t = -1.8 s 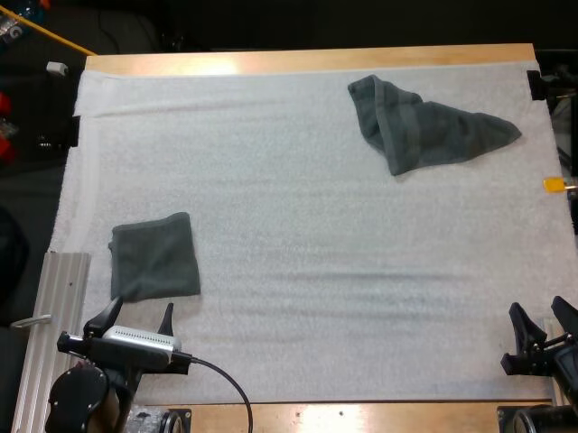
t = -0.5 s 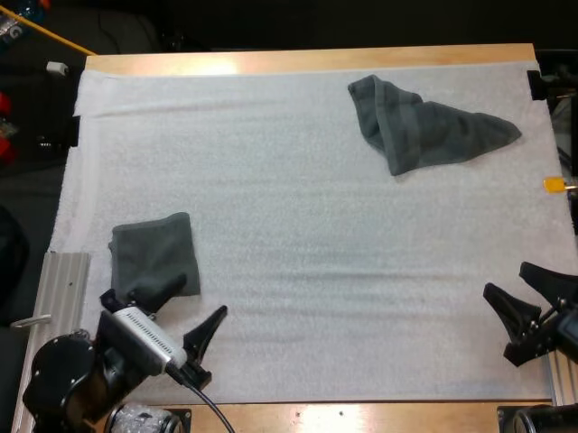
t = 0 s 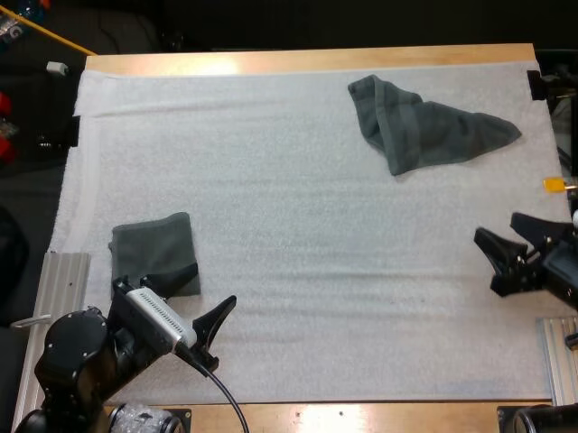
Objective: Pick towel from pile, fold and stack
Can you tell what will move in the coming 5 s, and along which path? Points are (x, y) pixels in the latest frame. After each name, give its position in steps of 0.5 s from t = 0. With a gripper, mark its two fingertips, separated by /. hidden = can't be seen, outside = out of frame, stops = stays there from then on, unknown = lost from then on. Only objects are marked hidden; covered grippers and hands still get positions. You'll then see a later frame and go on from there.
dark gray towel: (423, 128) (423, 128) (423, 128) (423, 128) (423, 128) (423, 128) (417, 133) (388, 170) (361, 212) (345, 238) (345, 238)
robot's right gripper: (478, 235)/(515, 211) (470, 179)/(507, 163) (413, 155)/(447, 139) (393, 158)/(423, 144) (391, 156)/(419, 143) (399, 164)/(417, 154) (403, 157)/(404, 156) (388, 186)/(389, 185) (312, 258)/(314, 256) (317, 280)/(343, 242) (369, 272)/(397, 240)

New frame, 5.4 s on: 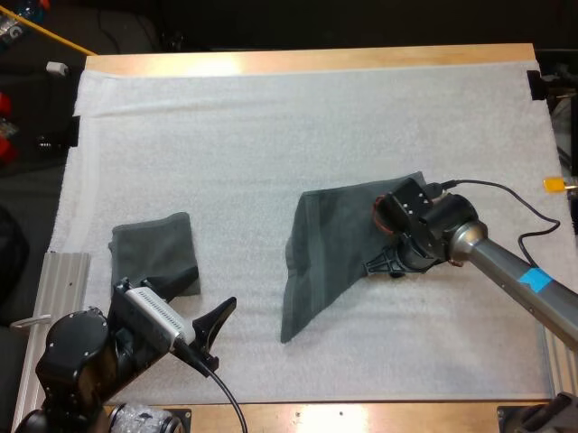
dark gray towel: (345, 238) (345, 238) (347, 240) (357, 253) (367, 274) (371, 278) (371, 279) (371, 279) (371, 279) stops
robot's left gripper: (199, 277)/(233, 301) (199, 277)/(233, 301) (199, 277)/(233, 301) (199, 277)/(233, 301) (210, 304)/(240, 328) (250, 330)/(274, 351) (286, 338)/(310, 363) (300, 331)/(324, 354) (302, 336)/(319, 352) (308, 336)/(310, 338) (315, 301)/(317, 303)
robot's right gripper: (397, 266)/(421, 249) (387, 262)/(408, 252) (393, 258)/(396, 256) (431, 299)/(432, 298) (447, 325)/(447, 324) (453, 338)/(453, 338) (450, 338)/(451, 337) (450, 338)/(451, 337) (448, 336)/(448, 335) (438, 326)/(438, 326) (436, 294)/(437, 294)

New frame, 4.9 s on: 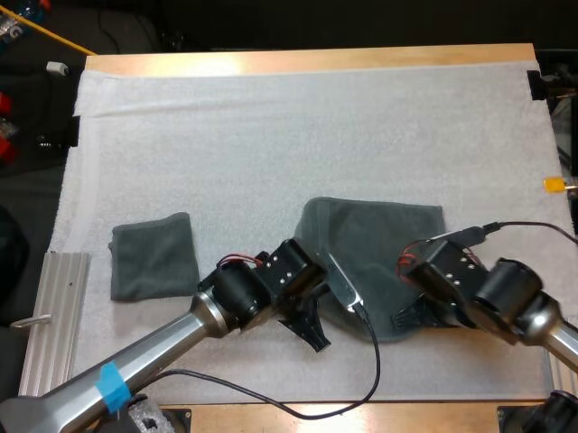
dark gray towel: (370, 271) (360, 292) (349, 297) (337, 279) (334, 263) (333, 255) (333, 248) stops
robot's left gripper: (319, 302)/(321, 304) (286, 289)/(288, 291) (273, 309)/(275, 311) (287, 240)/(289, 241) (286, 206)/(288, 207) (278, 191)/(282, 192) (253, 155)/(282, 159) (234, 160)/(266, 166) (208, 198)/(243, 207) (197, 277)/(231, 286) (202, 309)/(235, 315)
robot's right gripper: (434, 298)/(435, 297) (444, 271)/(445, 270) (432, 303)/(433, 302) (407, 237)/(407, 237) (403, 209)/(404, 209) (386, 194)/(400, 195) (371, 164)/(398, 163) (420, 183)/(452, 174) (449, 239)/(483, 228) (440, 314)/(472, 303) (419, 329)/(447, 321)

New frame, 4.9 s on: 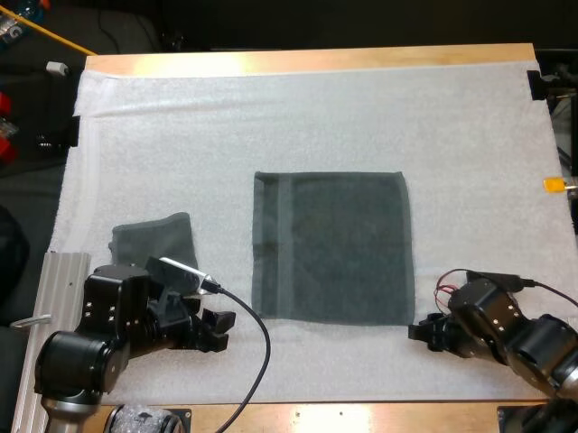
dark gray towel: (333, 248) (333, 248) (333, 248) (333, 248) (334, 250) (337, 253) (337, 253) (337, 253) (337, 256) (338, 269) (338, 268)
robot's left gripper: (202, 305)/(234, 311) (208, 312)/(240, 318) (209, 312)/(240, 318) (209, 312)/(240, 318) (210, 310)/(241, 316) (241, 309)/(269, 312) (252, 303)/(282, 300) (268, 314)/(294, 308) (277, 317)/(278, 317) (272, 338)/(273, 338) (286, 304)/(287, 304)
robot's right gripper: (423, 329)/(452, 321) (403, 320)/(430, 315) (401, 319)/(428, 317) (401, 317)/(419, 317) (408, 317)/(409, 317) (419, 322)/(421, 322) (419, 322)/(421, 322) (420, 321)/(422, 321) (421, 321)/(422, 321) (424, 325)/(426, 325) (403, 308)/(404, 308)

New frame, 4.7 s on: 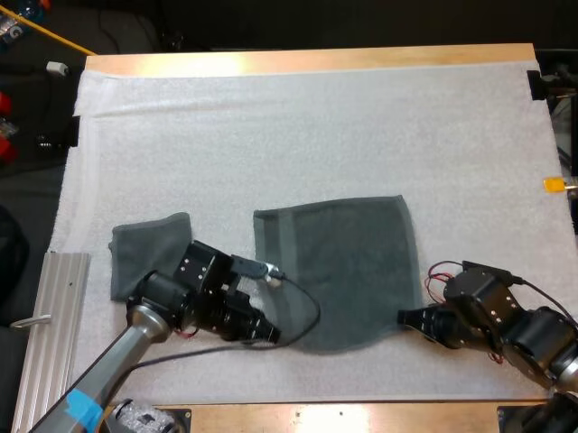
dark gray towel: (338, 274) (337, 263) (337, 252) (335, 244) (335, 240) stops
robot's left gripper: (279, 329)/(280, 329) (282, 289)/(283, 289) (279, 261)/(279, 261) (270, 246)/(271, 246) (266, 234)/(266, 234) (262, 226)/(273, 219) (265, 202)/(279, 193) (233, 236)/(256, 233) (217, 278)/(242, 280) (211, 289)/(238, 290) (206, 290)/(234, 290)
robot's right gripper: (418, 316)/(420, 316) (390, 298)/(391, 298) (402, 252)/(403, 252) (397, 230)/(398, 231) (396, 225)/(397, 225) (394, 209)/(403, 216) (388, 180)/(408, 183) (409, 230)/(435, 227) (438, 260)/(470, 254) (457, 241)/(494, 231) (422, 234)/(454, 226)

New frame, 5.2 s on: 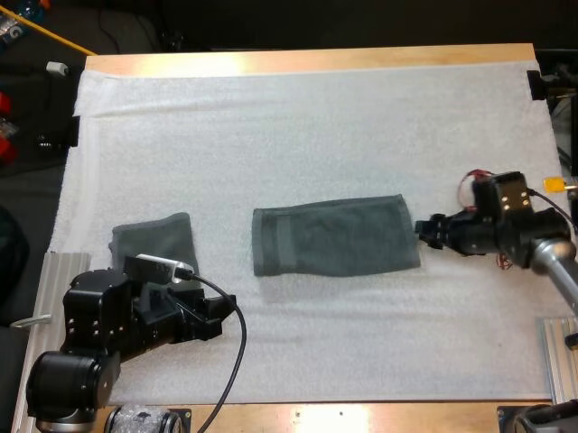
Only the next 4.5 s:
dark gray towel: (334, 238) (334, 238) (334, 238) (334, 238) (350, 243) (408, 252) (405, 256) (392, 257) stops
robot's right gripper: (427, 236)/(456, 231) (419, 240)/(445, 239) (403, 245)/(425, 246) (394, 247)/(409, 248) (417, 253)/(418, 253) (487, 254)/(488, 254) (444, 252)/(445, 251) (381, 264)/(382, 263) (357, 266)/(391, 255) (326, 273)/(358, 265)

